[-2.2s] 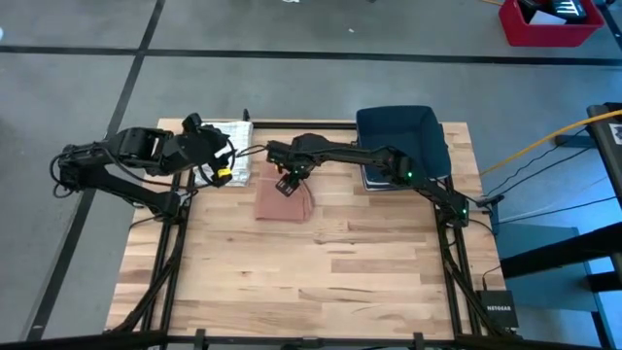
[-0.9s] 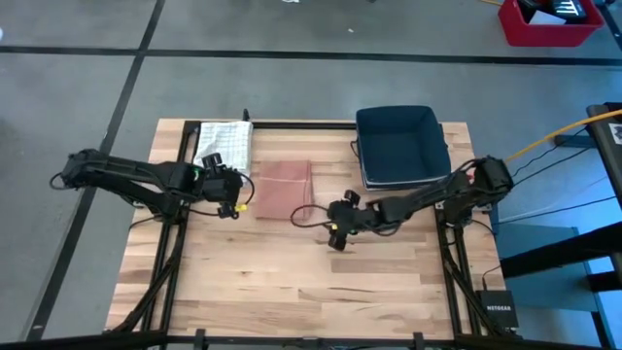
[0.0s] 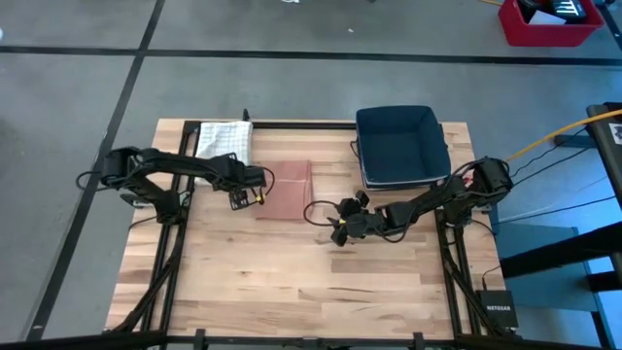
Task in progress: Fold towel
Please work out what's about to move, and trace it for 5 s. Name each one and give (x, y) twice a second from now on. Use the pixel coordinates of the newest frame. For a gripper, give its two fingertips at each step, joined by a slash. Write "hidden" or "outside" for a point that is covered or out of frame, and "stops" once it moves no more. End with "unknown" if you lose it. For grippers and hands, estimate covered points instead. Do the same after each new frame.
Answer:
robot's left gripper: (235, 172)/(239, 189) (235, 170)/(239, 186) (247, 173)/(251, 190) (238, 168)/(245, 190) (234, 169)/(240, 191) (232, 169)/(238, 190) (230, 163)/(237, 183) (229, 163)/(235, 184) (230, 162)/(237, 183) (230, 160)/(236, 180) (231, 164)/(236, 177)

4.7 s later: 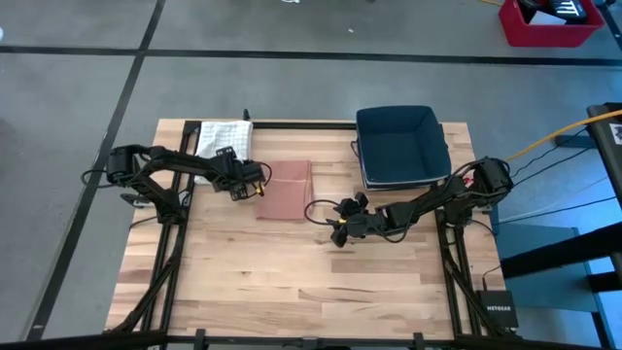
white checked towel: (224, 154) (224, 154) (224, 155) (242, 165) (264, 175) (279, 182) (287, 187) (291, 185) (295, 192) (296, 197) (296, 200)
pink towel: (284, 191) (284, 191) (284, 191) (284, 191) (287, 194) (293, 201) (298, 208) stops
robot's left gripper: (230, 160)/(236, 179) (233, 167)/(236, 175) (236, 169)/(237, 172) (245, 162)/(247, 165) (269, 170)/(270, 173) (279, 173)/(281, 176) (288, 176)/(289, 180) (290, 173)/(291, 177) (294, 184)/(295, 188) (302, 198)/(305, 209) (307, 205)/(308, 218)
robot's right gripper: (326, 220)/(333, 210) (326, 221)/(333, 210) (326, 222)/(332, 211) (322, 229)/(328, 219) (323, 232)/(328, 221) (323, 231)/(328, 221) (328, 228)/(333, 216) (325, 225)/(329, 213) (323, 222)/(327, 210) (323, 222)/(327, 210) (330, 225)/(333, 213)

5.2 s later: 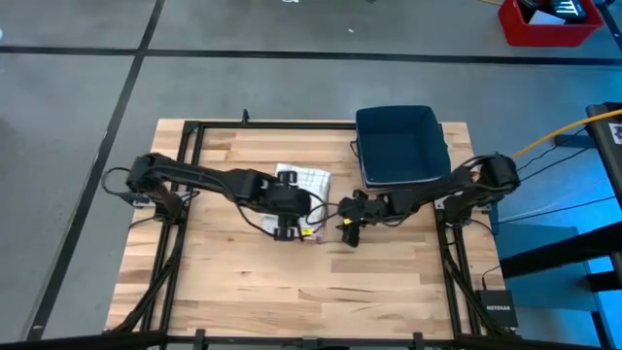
robot's left gripper: (302, 201)/(301, 215) (281, 197)/(282, 209) (276, 200)/(278, 211) (279, 200)/(281, 211) (278, 203)/(281, 214) (279, 196)/(281, 207) (269, 186)/(269, 196) (244, 190)/(244, 191) (239, 193)/(239, 194) (238, 201)/(238, 202) (242, 205)/(241, 206)
robot's right gripper: (336, 227)/(340, 216) (311, 218)/(314, 206) (316, 221)/(318, 209) (315, 212)/(318, 200) (317, 198)/(320, 186) (316, 202)/(319, 190) (329, 194)/(329, 182) (363, 183)/(363, 182) (375, 190)/(375, 190) (383, 192)/(383, 192) (383, 195)/(383, 195)

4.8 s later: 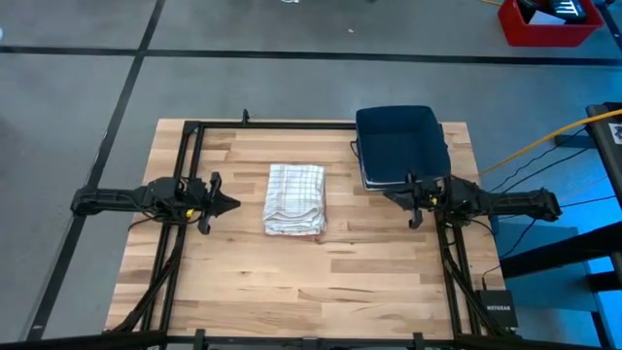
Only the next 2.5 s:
robot's right gripper: (383, 194)/(383, 194) (385, 192)/(385, 192) (382, 206)/(382, 205) stops

